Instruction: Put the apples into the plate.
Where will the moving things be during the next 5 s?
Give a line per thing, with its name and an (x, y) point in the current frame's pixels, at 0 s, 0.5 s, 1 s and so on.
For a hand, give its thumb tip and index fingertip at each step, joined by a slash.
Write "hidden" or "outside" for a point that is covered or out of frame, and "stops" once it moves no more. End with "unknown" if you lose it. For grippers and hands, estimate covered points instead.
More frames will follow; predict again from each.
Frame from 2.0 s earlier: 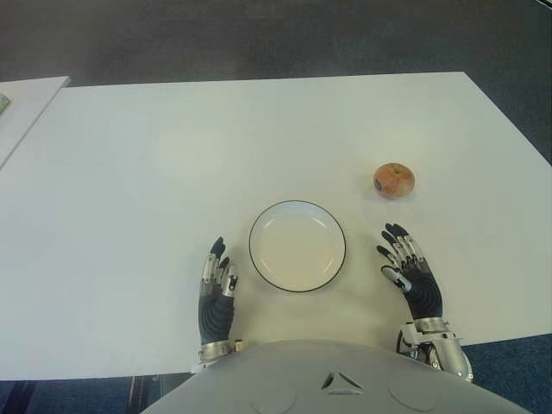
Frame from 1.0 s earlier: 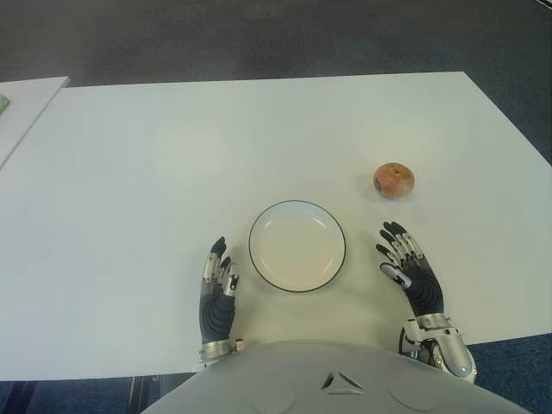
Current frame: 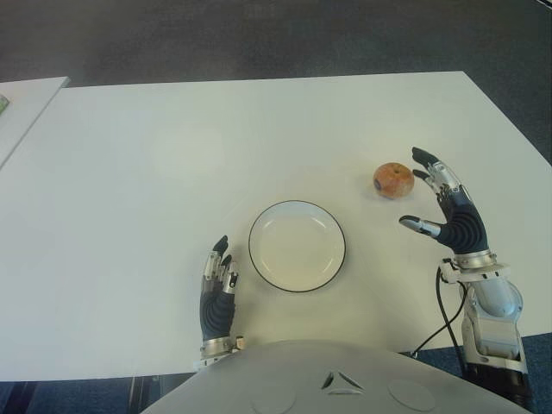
right robot hand: (400, 220)/(413, 148) (385, 202)/(399, 129) (367, 185)/(374, 122) (360, 181)/(363, 125) (357, 183)/(359, 131) (356, 186)/(357, 137) (357, 187)/(359, 139) (361, 189)/(364, 142) (365, 191)/(370, 145) (368, 194)/(374, 149) (366, 195)/(373, 151)

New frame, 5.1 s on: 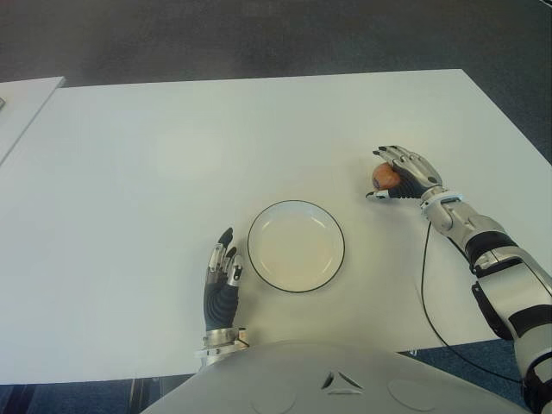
red apple: (391, 179) (390, 179) (388, 178) (387, 177) (386, 177) (386, 177) (386, 176) (384, 166) (382, 141) (373, 129) (351, 139)
right robot hand: (366, 196)/(373, 152) (364, 196)/(371, 151) (363, 196)/(371, 154) (362, 196)/(370, 157) (361, 197)/(370, 160) (361, 197)/(370, 160) (361, 196)/(370, 160) (360, 187)/(368, 150) (357, 166)/(364, 125) (349, 158)/(354, 112) (331, 171)/(329, 122)

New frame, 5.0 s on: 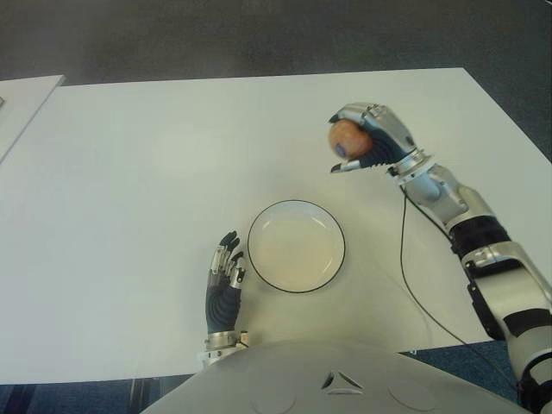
red apple: (351, 139) (322, 166) (316, 185) (310, 203) (306, 217) (305, 223) (306, 229) (308, 232) stops
left robot hand: (241, 259)/(235, 231) (242, 256)/(236, 229) (243, 255)/(237, 228) (243, 254)/(237, 226) (243, 253)/(237, 224) (243, 253)/(236, 224) (244, 252)/(235, 223) (245, 249)/(234, 219) stops
right robot hand: (331, 171)/(329, 122) (309, 202)/(298, 152) (306, 221)/(291, 173) (304, 240)/(285, 194) (304, 254)/(281, 210) (304, 261)/(279, 218) (306, 268)/(280, 223) (310, 273)/(283, 226) (310, 272)/(281, 223) (309, 270)/(271, 215) (305, 266)/(269, 212)

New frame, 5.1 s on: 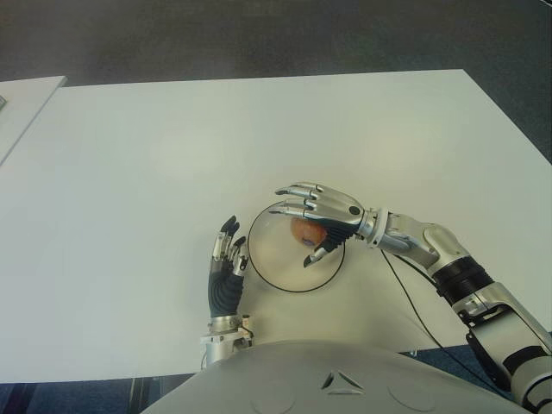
left robot hand: (244, 246)/(235, 216) (246, 246)/(237, 216) (246, 247)/(236, 216) (245, 250)/(236, 221) (244, 253)/(235, 225) (243, 256)/(235, 229) (233, 257)/(222, 232) (223, 258)/(210, 234) (213, 260)/(198, 236) (208, 255)/(192, 233) (210, 246)/(195, 225)
right robot hand: (304, 266)/(269, 211) (304, 265)/(269, 211) (304, 264)/(268, 210) (329, 232)/(302, 189) (354, 200)/(335, 169) (379, 167)/(369, 148) (373, 184)/(364, 162) (368, 201)/(358, 175) (362, 217)/(353, 189) (360, 216)/(351, 186) (359, 212)/(350, 181)

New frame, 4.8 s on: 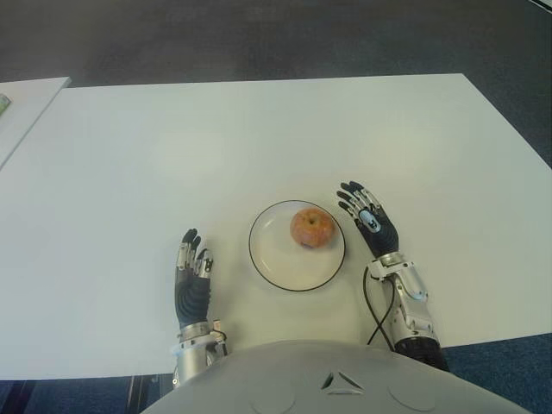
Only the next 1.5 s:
left robot hand: (208, 250)/(192, 229) (213, 241)/(199, 219) (216, 242)/(203, 219) (220, 243)/(206, 218)
right robot hand: (361, 212)/(350, 182) (358, 212)/(349, 180) (364, 217)/(357, 183) (369, 222)/(364, 187)

